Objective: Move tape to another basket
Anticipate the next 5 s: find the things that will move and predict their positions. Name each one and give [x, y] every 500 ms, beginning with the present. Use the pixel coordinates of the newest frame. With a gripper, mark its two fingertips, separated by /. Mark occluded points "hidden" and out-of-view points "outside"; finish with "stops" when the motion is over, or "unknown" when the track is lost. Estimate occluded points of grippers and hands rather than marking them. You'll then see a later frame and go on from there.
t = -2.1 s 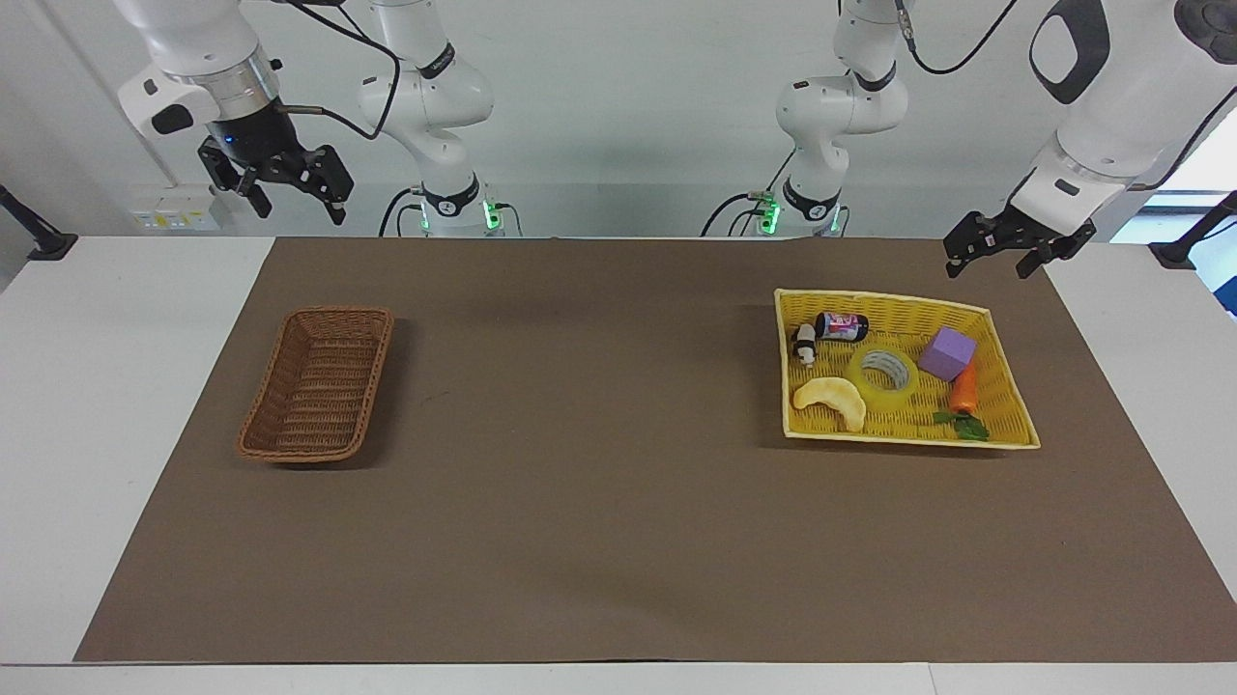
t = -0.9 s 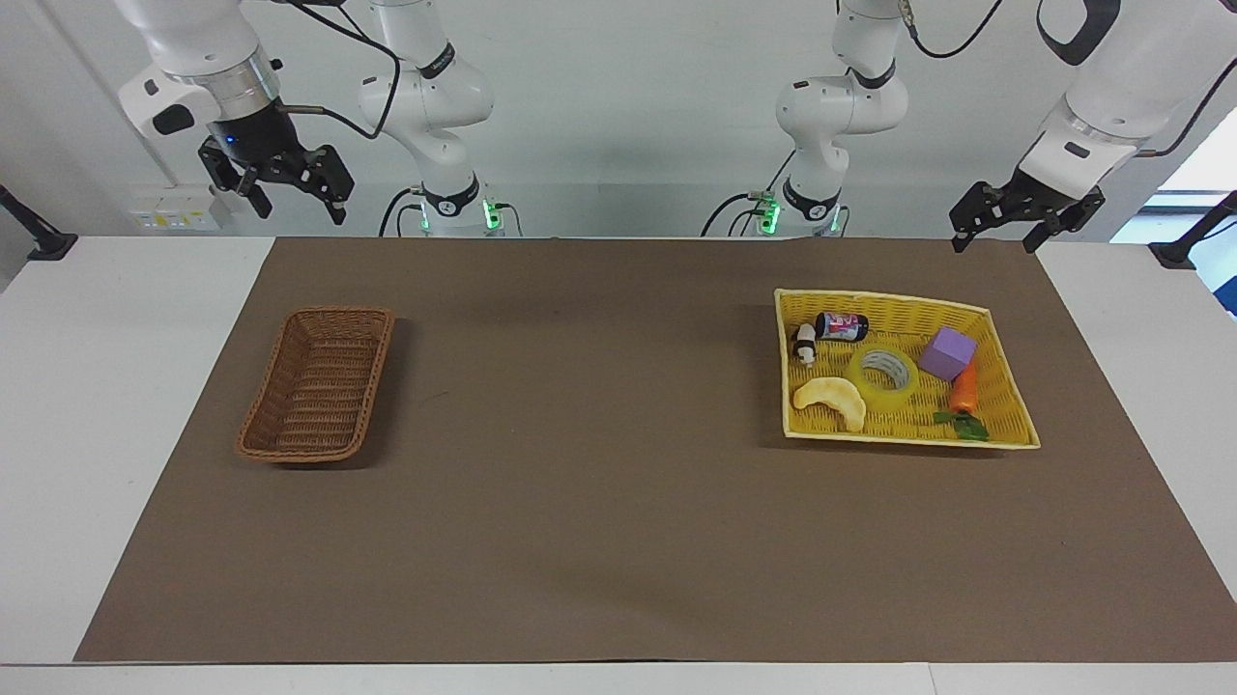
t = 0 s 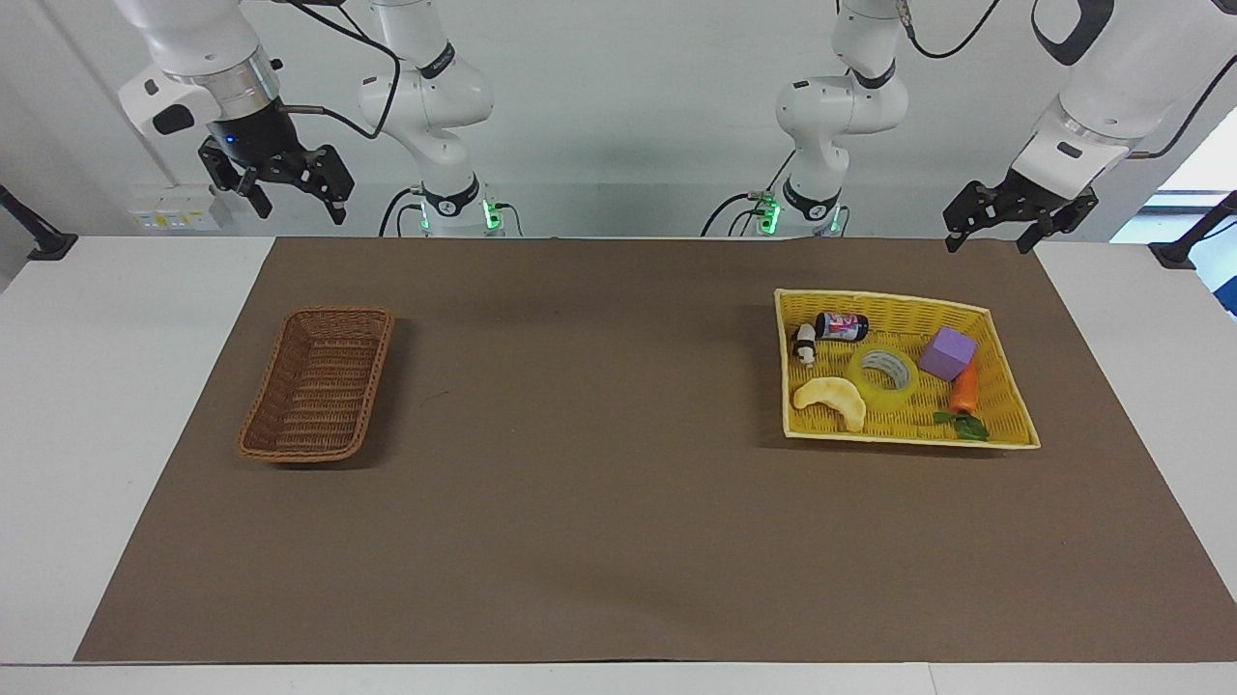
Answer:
yellow tape roll: [883, 376] [883, 376] [883, 376] [883, 376] [883, 376] [883, 376] [883, 376] [882, 374] [890, 371] [895, 362] [842, 342]
robot's left gripper: [954, 247]/[1019, 248] [950, 254]/[1015, 255] [942, 277]/[1005, 278] [934, 301]/[997, 302] [923, 346]/[983, 346] [899, 385]/[947, 384] [895, 378]/[927, 376] [889, 376]/[900, 375] [905, 377]/[917, 376] [920, 367]/[932, 366] [855, 351]/[866, 352]
robot's right gripper: [270, 213]/[339, 219] [271, 213]/[339, 220] [271, 213]/[340, 220] [271, 213]/[340, 219] [271, 213]/[340, 219] [271, 213]/[340, 219] [272, 213]/[340, 219] [273, 213]/[341, 219] [273, 213]/[341, 219] [282, 214]/[352, 218] [381, 265]/[446, 262]

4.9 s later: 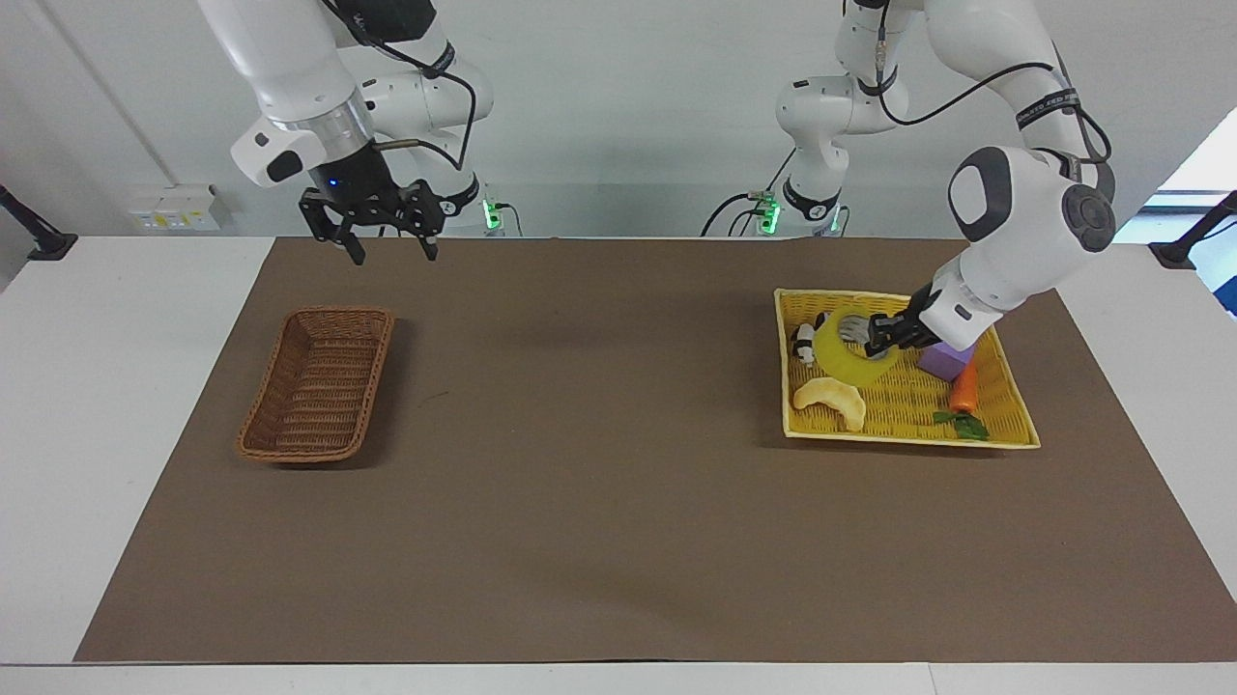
yellow tape roll: [856, 346] [761, 326] [693, 308] [665, 308] [655, 317] [651, 318] [642, 317] [586, 324] [462, 343] [350, 351] [324, 359]
robot's left gripper: [871, 353]/[883, 353] [771, 333]/[782, 334] [703, 316]/[714, 319] [674, 316]/[684, 319] [665, 326]/[675, 330] [661, 325]/[676, 330] [706, 325]/[740, 334] [811, 336]/[851, 338] [887, 318]/[946, 323] [934, 286]/[1001, 292] [938, 287]/[1004, 292]
robot's right gripper: [360, 258]/[428, 255] [507, 299]/[567, 299] [610, 324]/[662, 325] [615, 319]/[666, 312] [618, 313]/[659, 306] [630, 314]/[649, 312] [638, 314]/[638, 314] [577, 331]/[577, 331] [437, 349]/[437, 349] [333, 359]/[333, 359] [311, 365]/[311, 365]

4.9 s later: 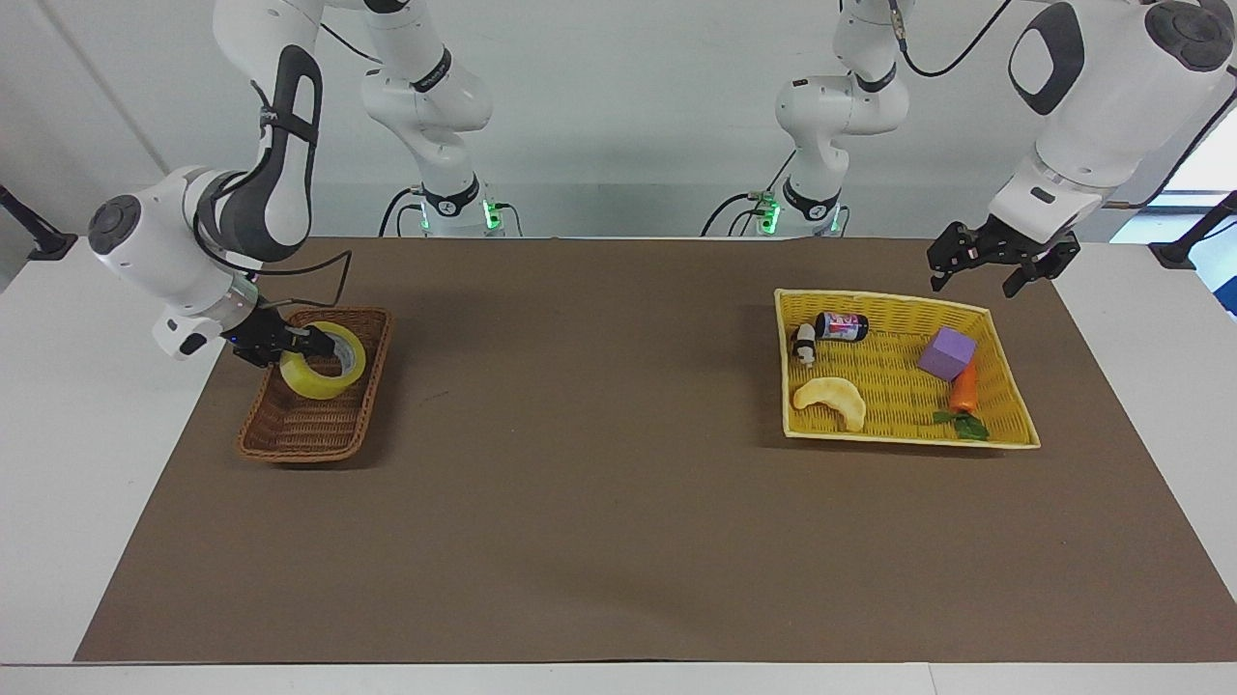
yellow tape roll: [323, 359] [328, 361] [325, 368] [312, 380] stops
robot's right gripper: [309, 366]/[309, 366] [316, 365]/[316, 365] [301, 369]/[335, 365] [272, 378]/[324, 371] [260, 394]/[321, 391] [278, 350]/[338, 357] [261, 245]/[322, 251] [243, 193]/[309, 199] [234, 199]/[303, 206] [259, 202]/[329, 206] [259, 202]/[329, 206]

